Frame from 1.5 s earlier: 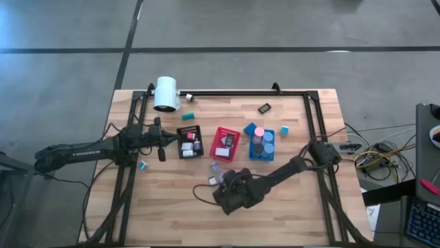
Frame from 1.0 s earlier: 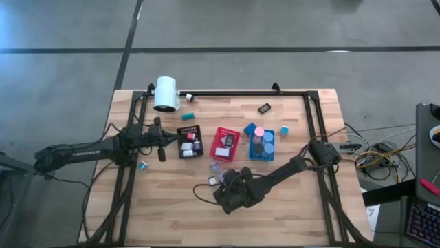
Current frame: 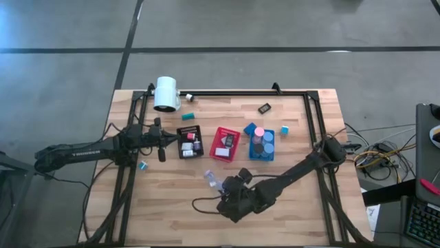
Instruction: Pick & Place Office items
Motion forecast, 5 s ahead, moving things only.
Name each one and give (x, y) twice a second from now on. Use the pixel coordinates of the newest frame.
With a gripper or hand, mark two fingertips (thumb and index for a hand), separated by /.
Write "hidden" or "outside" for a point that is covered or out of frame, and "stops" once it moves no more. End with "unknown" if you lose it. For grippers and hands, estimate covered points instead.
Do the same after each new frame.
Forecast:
purple sand timer: (215, 182) (227, 177) (239, 173) (249, 169) hidden (258, 184) hidden hidden hidden hidden (239, 169)
robot's left gripper: (180, 137)/(180, 137) (179, 153)/(178, 154) (180, 141)/(175, 158) (189, 133)/(187, 153) (192, 138)/(189, 157) (193, 138)/(189, 157) (192, 138)/(189, 157) (192, 138)/(189, 157) (192, 138)/(189, 157) (192, 147)/(185, 166) (203, 147)/(200, 166)
robot's right gripper: (219, 190)/(224, 182) (231, 184)/(235, 175) (231, 168)/(234, 159) (235, 168)/(236, 165) (250, 184)/(250, 184) (256, 204)/(259, 200) (247, 197)/(260, 190) (251, 199)/(262, 191) (255, 199)/(259, 194) (254, 183)/(257, 177) (242, 174)/(244, 166)

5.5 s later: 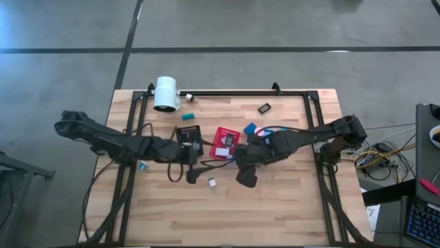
robot's left gripper: (216, 145)/(215, 167) (227, 148)/(225, 170) (231, 147)/(229, 169) (231, 152)/(230, 164) (231, 155)/(229, 164) (231, 152)/(229, 168) (232, 151)/(230, 166) (233, 151)/(230, 165) (233, 155)/(231, 164) (231, 152)/(228, 167) (235, 147)/(231, 168)

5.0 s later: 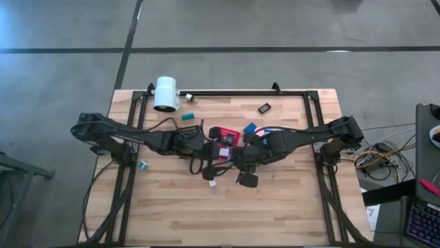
purple sand timer: (233, 158) (233, 158) (233, 158) (232, 158) (232, 158) (232, 158) (231, 157) (227, 155) (204, 151) (190, 146) (199, 142)
robot's left gripper: (235, 147)/(231, 168) (238, 148)/(235, 167) (237, 153)/(234, 165) (240, 151)/(236, 166) (239, 156)/(236, 166) (239, 156)/(236, 166) (239, 156)/(236, 166) (230, 151)/(227, 161) (199, 144)/(196, 155) (183, 144)/(181, 154) (195, 136)/(193, 146)
robot's right gripper: (239, 166)/(240, 161) (240, 165)/(240, 160) (239, 164)/(239, 159) (239, 164)/(239, 159) (239, 164)/(239, 159) (239, 164)/(239, 159) (239, 165)/(240, 153) (246, 159)/(249, 145) (239, 163)/(243, 150) (231, 158)/(234, 146) (228, 153)/(231, 139)

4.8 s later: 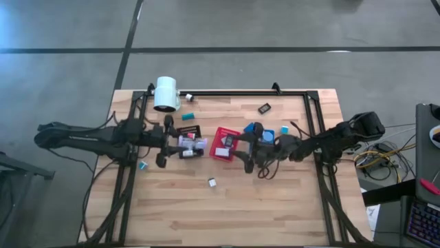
purple sand timer: (193, 143) (208, 142) (213, 142) (218, 143) (220, 143) (220, 144) (220, 144) (226, 143) (240, 141) (253, 140) hidden
robot's left gripper: (190, 139)/(188, 149) (204, 137)/(202, 147) (211, 137)/(208, 147) (217, 138)/(214, 148) (217, 138)/(214, 148) (217, 138)/(214, 148) (215, 136)/(209, 155) (196, 142)/(190, 160) (184, 144)/(181, 158) (181, 150)/(181, 153) (181, 150)/(181, 152)
robot's right gripper: (229, 150)/(232, 138) (224, 155)/(228, 139) (224, 157)/(227, 141) (223, 155)/(227, 139) (223, 151)/(226, 138) (224, 149)/(225, 140) (224, 149)/(226, 140) (226, 147)/(228, 137) (249, 142)/(249, 133) (258, 143)/(259, 134) (255, 142)/(256, 133)

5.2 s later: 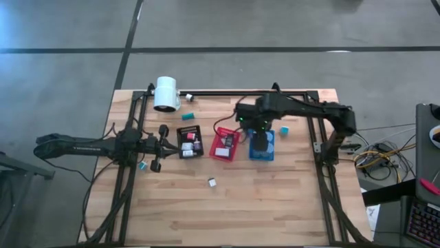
blue sand timer: (267, 151) (267, 149) (271, 147) (275, 146) (276, 145) hidden hidden hidden (268, 146) stops
robot's left gripper: (181, 150)/(181, 152) (181, 150)/(181, 152) (181, 151)/(181, 152) (181, 151)/(181, 152) (181, 151)/(181, 152) (181, 151)/(181, 152) (181, 151)/(181, 152) (181, 150)/(181, 152) (181, 148)/(181, 150) (182, 139)/(182, 139) (182, 137)/(182, 137)
robot's right gripper: (257, 139)/(258, 131) (246, 141)/(247, 134) (248, 141)/(249, 134) (261, 149)/(263, 141) (269, 156)/(271, 149) (268, 159)/(269, 152) (266, 159)/(268, 148) (257, 138)/(260, 126) (260, 129)/(260, 127) (262, 135)/(262, 135) (265, 139)/(265, 138)

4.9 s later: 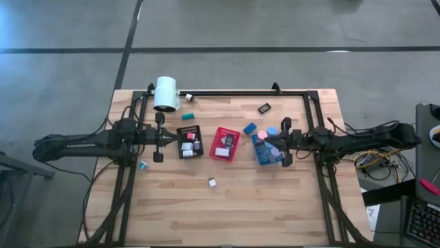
hand on the right: outside outside outside outside outside outside (307, 231)/(321, 223) (301, 226)/(313, 217) (298, 228)/(311, 219) (295, 229)/(309, 222) outside
robot's left gripper: (182, 137)/(182, 138) (181, 127)/(181, 127) (178, 120)/(178, 121) (178, 120)/(178, 121) (178, 120)/(178, 121) (178, 120)/(178, 121) stops
robot's right gripper: (264, 139)/(264, 139) (266, 137)/(266, 136) (265, 131)/(265, 131) (261, 128)/(261, 128) (259, 102)/(259, 101) (267, 99)/(267, 99) (265, 103)/(263, 96) (267, 108)/(262, 99) (267, 113)/(262, 106) (267, 116)/(262, 109) (264, 110)/(262, 106)

